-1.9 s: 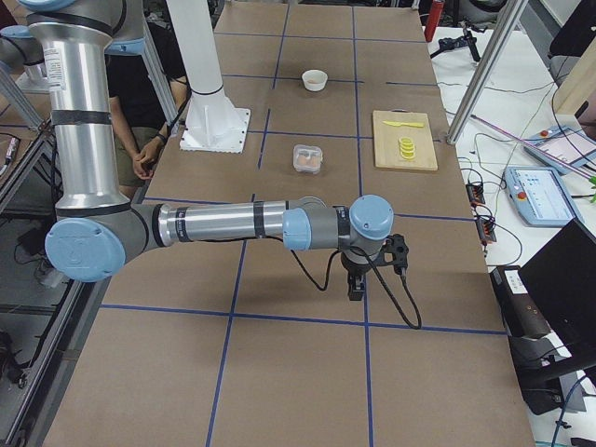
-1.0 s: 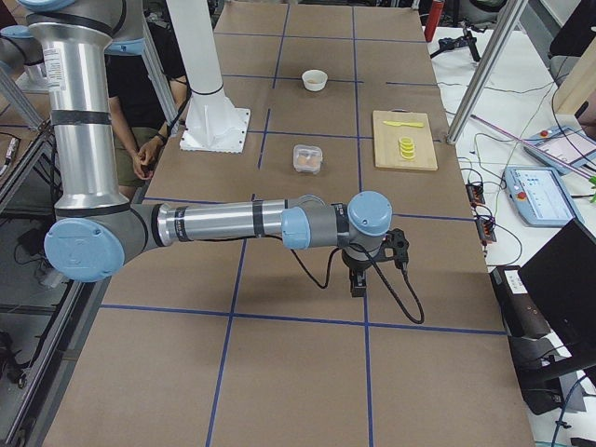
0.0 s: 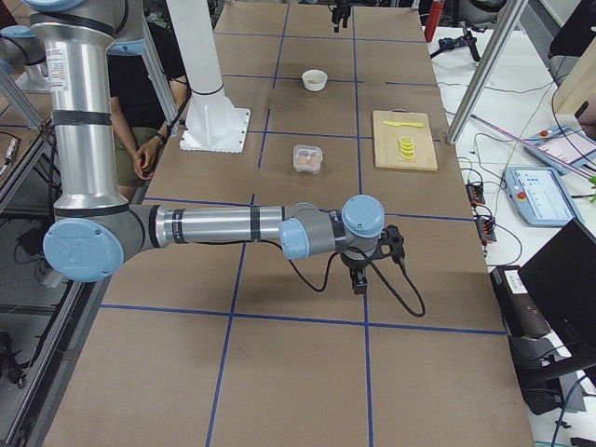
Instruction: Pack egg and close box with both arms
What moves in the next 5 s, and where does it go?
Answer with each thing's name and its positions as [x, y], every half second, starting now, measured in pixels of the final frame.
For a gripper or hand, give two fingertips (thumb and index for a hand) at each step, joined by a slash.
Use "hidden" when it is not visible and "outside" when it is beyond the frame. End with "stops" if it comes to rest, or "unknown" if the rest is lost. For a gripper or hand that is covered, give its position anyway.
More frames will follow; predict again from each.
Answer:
brown egg: [315, 83] [315, 83] [315, 83] [315, 83] [315, 83] [315, 83] [317, 81] [323, 73] [326, 75] [322, 93] [318, 123]
hand on the left: [145, 170]/[147, 179] [145, 170]/[147, 178] [145, 166]/[145, 174] [145, 160]/[142, 167] [161, 145]/[160, 153] [162, 144]/[161, 152] [160, 147]/[159, 155] [152, 160]/[152, 168] [148, 167]/[149, 175] [151, 164]/[151, 173] [152, 163]/[151, 172]
hand on the right: [137, 156]/[141, 169] [136, 156]/[141, 168] outside outside outside outside outside outside [151, 165]/[149, 172] outside outside
robot's left gripper: [345, 29]/[337, 33] [327, 62]/[318, 65] [319, 74]/[313, 77] [318, 79]/[312, 82] [315, 83]/[309, 86] [315, 84]/[310, 87] [315, 85]/[311, 87] [317, 82]/[313, 84] [332, 65]/[328, 67] [328, 88]/[325, 89] [315, 130]/[312, 132]

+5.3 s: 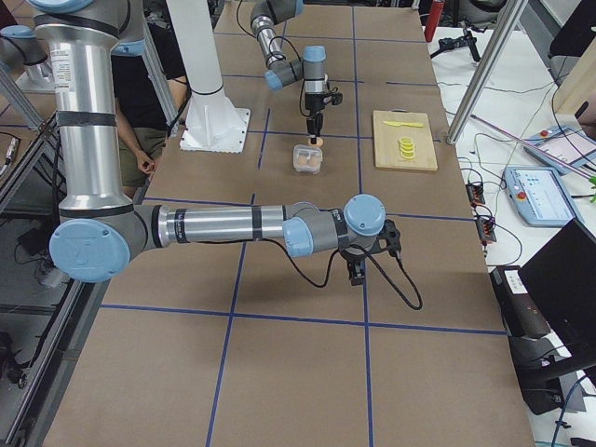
robot's left gripper: [317, 143]/[314, 146] [313, 149]/[309, 152] [312, 147]/[306, 151] [322, 129]/[316, 132] [341, 101]/[336, 104] [356, 83]/[352, 86] [364, 75]/[360, 78] [366, 61]/[360, 66] [371, 29]/[363, 38] outside/[358, 4] outside/[341, 3]
robot's right gripper: [346, 248]/[353, 278] [346, 248]/[352, 277] [346, 246]/[352, 275] [345, 222]/[348, 250] [331, 183]/[328, 206] [310, 145]/[306, 165] [316, 114]/[311, 132] [337, 124]/[331, 145] [359, 193]/[359, 218] [374, 263]/[378, 294] [381, 265]/[385, 297]

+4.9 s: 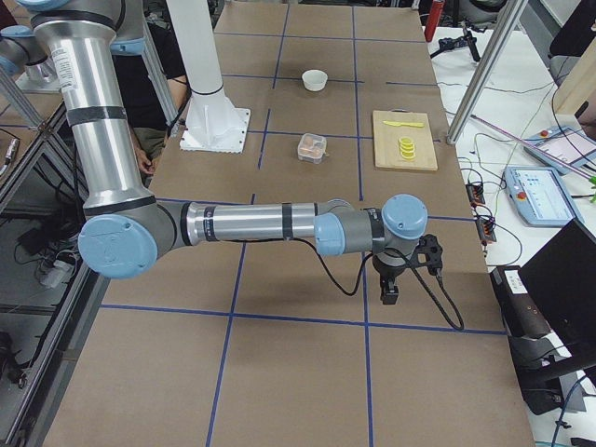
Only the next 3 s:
robot's right gripper: [380, 266]/[384, 298] [378, 259]/[382, 291] [376, 256]/[381, 288] [377, 252]/[382, 284] stops

